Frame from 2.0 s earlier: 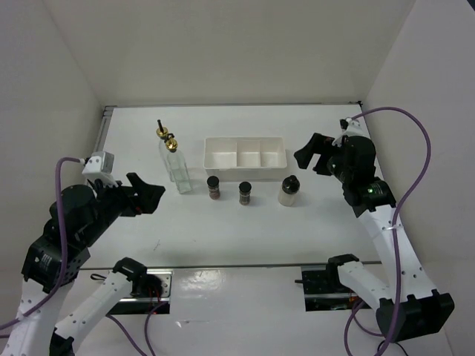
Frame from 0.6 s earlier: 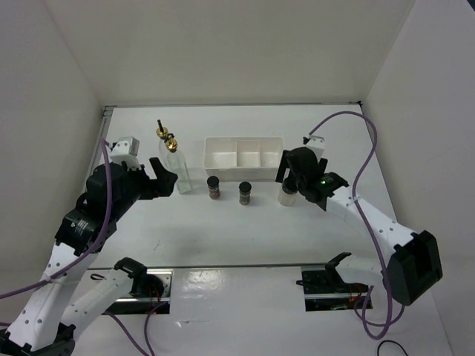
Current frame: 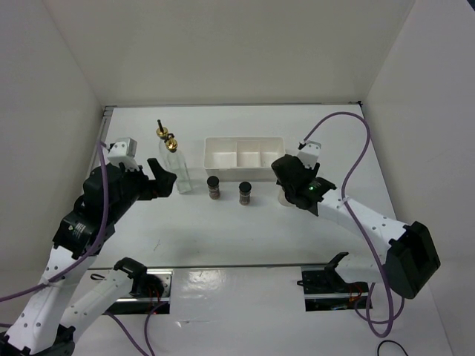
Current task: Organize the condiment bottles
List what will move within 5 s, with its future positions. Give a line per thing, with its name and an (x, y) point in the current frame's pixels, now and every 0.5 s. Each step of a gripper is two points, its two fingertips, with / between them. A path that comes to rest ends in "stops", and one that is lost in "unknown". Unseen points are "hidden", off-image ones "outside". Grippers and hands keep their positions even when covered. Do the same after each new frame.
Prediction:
white bottle with black cap: (289, 191) (289, 191) (289, 191) (288, 188) (283, 170) (271, 148) (269, 146) (269, 149) (271, 150) stops
robot's left gripper: (149, 176)/(175, 175) (150, 176)/(176, 175) (150, 176)/(176, 175) (151, 176)/(177, 176) (162, 181)/(186, 183) (171, 180)/(193, 184) (172, 179)/(193, 183) (170, 174)/(192, 177) (169, 173)/(191, 177) (165, 176)/(188, 179) (165, 176)/(188, 180)
robot's right gripper: (287, 174)/(303, 178) (290, 176)/(302, 179) (292, 175)/(299, 177) (290, 178)/(297, 180) (288, 151)/(296, 153) (275, 127)/(282, 128) (269, 129)/(276, 129) (269, 134)/(275, 134) (272, 136)/(279, 137) (264, 130)/(289, 135) (243, 163)/(269, 163)

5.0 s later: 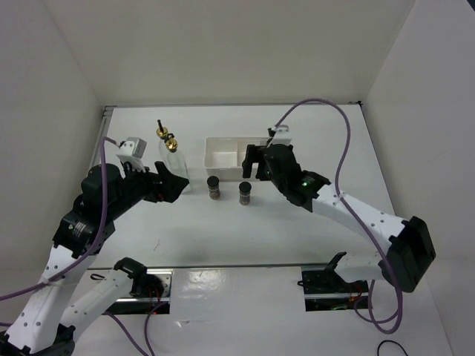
dark spice jar with black lid: (245, 193) (245, 193) (245, 193) (242, 169) (252, 143) (250, 138) (243, 146) stops
robot's right gripper: (243, 164)/(268, 163) (233, 184)/(258, 180) (239, 188)/(251, 186) (237, 170)/(249, 168) (255, 124)/(268, 124) (246, 132)/(257, 131) (237, 141)/(248, 140) (235, 143)/(246, 141) (230, 143)/(251, 140) (233, 128)/(259, 126) (210, 177)/(234, 168)

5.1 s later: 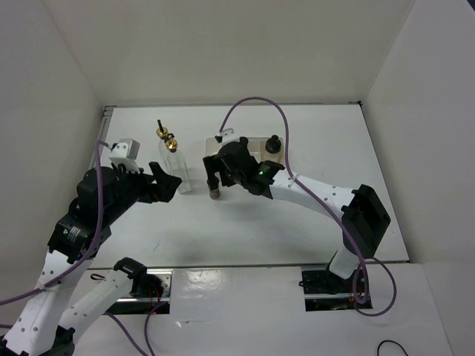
red-labelled spice jar with black lid: (214, 188) (214, 188) (214, 188) (220, 183) (238, 153) (245, 148) (245, 153) hidden hidden hidden (243, 162)
robot's right gripper: (209, 179)/(232, 170) (204, 188)/(226, 178) (208, 185)/(219, 180) (216, 186)/(227, 181) (235, 147)/(248, 144) (242, 143)/(255, 142) (242, 154)/(253, 152) (239, 159)/(250, 157) (237, 160)/(248, 158) (232, 162)/(254, 160) (240, 134)/(267, 134)

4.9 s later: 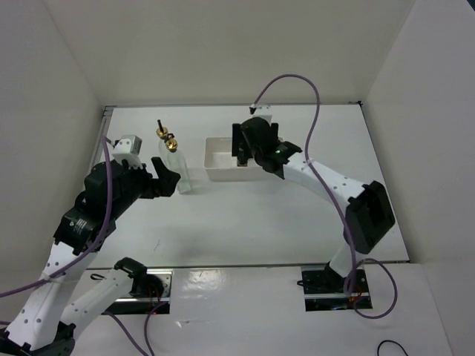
robot's left gripper: (153, 174)/(179, 174) (151, 160)/(177, 158) (156, 151)/(183, 151) (162, 152)/(187, 152) (163, 150)/(187, 150) (165, 149)/(186, 149) (165, 149)/(184, 149) (167, 147)/(184, 147) (168, 147)/(184, 146) stops
robot's right gripper: (237, 145)/(262, 144) (246, 151)/(272, 150) (249, 157)/(275, 155) (252, 158)/(278, 157) (254, 161)/(280, 160) stops

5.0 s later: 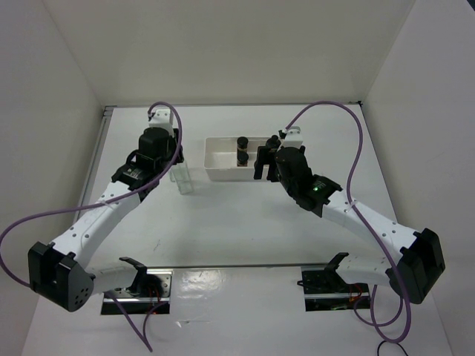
glass bottle with gold spout: (179, 167) (183, 173) (188, 165) (196, 144) (207, 132) (214, 128) (217, 127) (218, 130) (217, 134) stops
robot's left gripper: (171, 147)/(181, 147) (174, 153)/(184, 154) (179, 146)/(189, 148) (191, 121)/(201, 123) (203, 105)/(214, 107) (212, 103)/(222, 105) (213, 102)/(223, 104) (214, 108)/(224, 109) (213, 112)/(223, 113) stops
robot's right gripper: (255, 163)/(281, 163) (255, 163)/(281, 163) (255, 164)/(281, 163) (256, 163)/(282, 163) (259, 162)/(284, 163) (265, 164)/(290, 167) stops

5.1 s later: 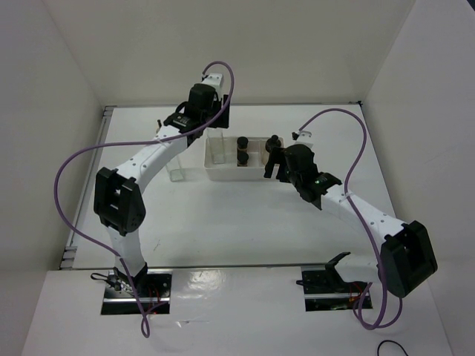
robot's left gripper: (208, 115)/(227, 117) (204, 112)/(229, 115) (178, 88)/(209, 91) (148, 126)/(178, 122) (151, 139)/(178, 133) (151, 133)/(179, 129) (147, 138)/(173, 134) (149, 133)/(172, 130) (152, 134)/(171, 132) (158, 133)/(168, 132) (159, 135)/(169, 134)

